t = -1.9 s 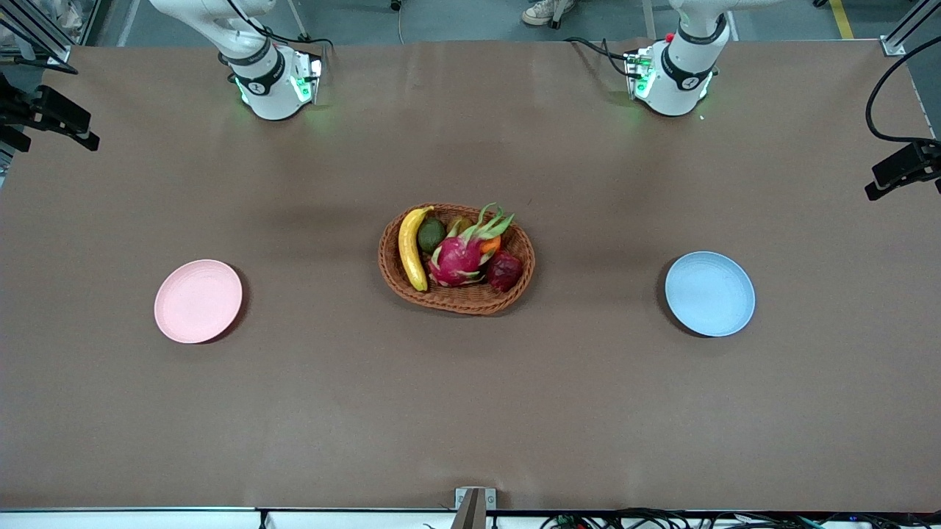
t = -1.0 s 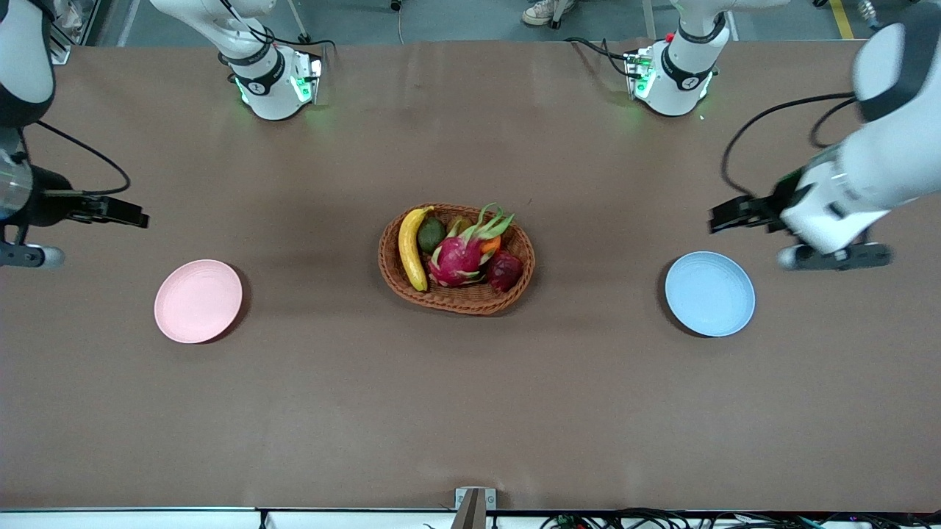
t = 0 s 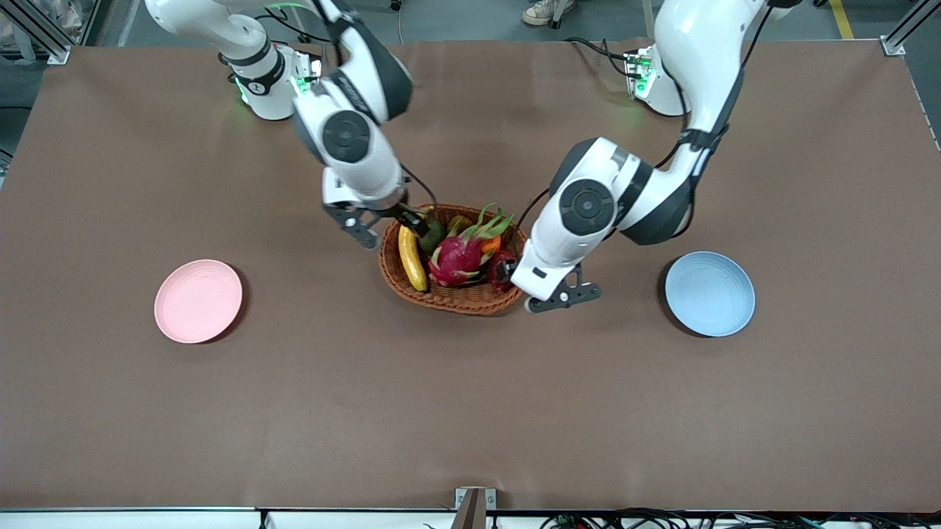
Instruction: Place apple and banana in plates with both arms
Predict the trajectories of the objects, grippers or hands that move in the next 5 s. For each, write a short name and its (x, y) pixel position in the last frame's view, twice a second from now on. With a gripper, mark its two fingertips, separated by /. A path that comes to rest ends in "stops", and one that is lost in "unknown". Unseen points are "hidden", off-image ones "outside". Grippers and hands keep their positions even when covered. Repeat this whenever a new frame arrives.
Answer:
yellow banana: (410, 250) (410, 250) (411, 251) (412, 252) (412, 253) (412, 253) (410, 252) (409, 251) (398, 253) (298, 270) (234, 284)
dark red apple: (504, 272) hidden hidden hidden hidden hidden hidden hidden hidden (566, 256) (633, 268)
robot's left gripper: (511, 279)/(553, 269) (494, 287)/(534, 278) (490, 286)/(529, 277) (488, 279)/(526, 271) (485, 272)/(522, 265) (483, 271)/(520, 263) (481, 275)/(516, 268) (482, 277)/(514, 270) (487, 264)/(520, 257) (527, 263)/(562, 252) (641, 275)/(677, 263)
robot's right gripper: (386, 205)/(417, 231) (409, 206)/(435, 232) (407, 203)/(432, 228) (400, 192)/(425, 218) (401, 192)/(425, 217) (407, 196)/(427, 215) (413, 204)/(426, 216) (419, 209)/(422, 213) (406, 206)/(410, 209) (287, 217)/(291, 220) (185, 239)/(189, 241)

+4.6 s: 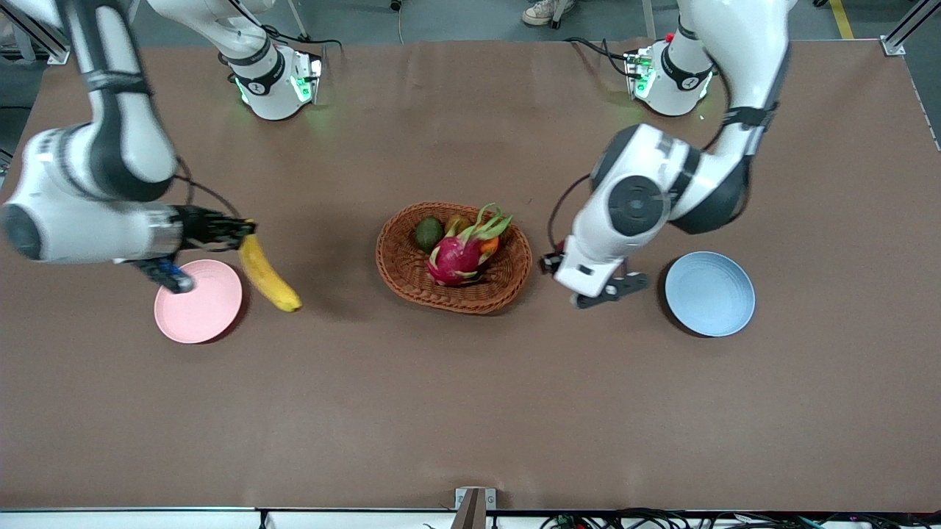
yellow banana: (266, 275) (224, 286) (193, 293) (200, 287) stops
dark red apple: (566, 256) (655, 273) (716, 284) stops
robot's left gripper: (551, 268)/(587, 256) (664, 276)/(700, 265) (703, 284)/(736, 276) (701, 293)/(732, 285) (701, 295)/(737, 286) (736, 277)/(780, 269) (799, 227)/(854, 219) (818, 213)/(878, 209) stops
robot's right gripper: (251, 224)/(255, 226) (180, 246)/(183, 247) (170, 253)/(174, 254) (151, 255)/(175, 264) (102, 272)/(143, 279) (55, 230)/(107, 235) (36, 211)/(92, 215) (54, 206)/(111, 207) (62, 193)/(119, 193) (53, 167)/(112, 168) (44, 147)/(104, 148)

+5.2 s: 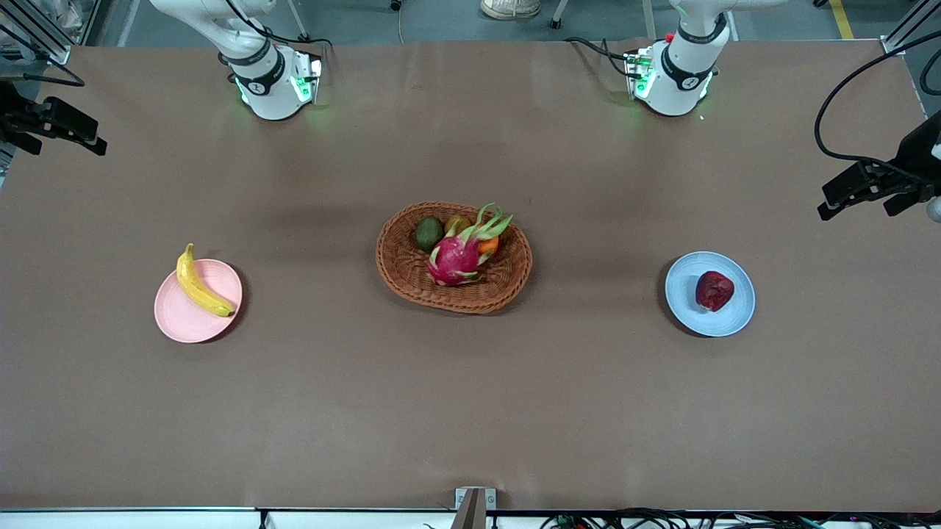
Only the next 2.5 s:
robot's right gripper: (42, 149)/(103, 150) (21, 150)/(85, 151) (25, 154)/(88, 155) (31, 155)/(93, 155) (41, 157)/(101, 156) unknown

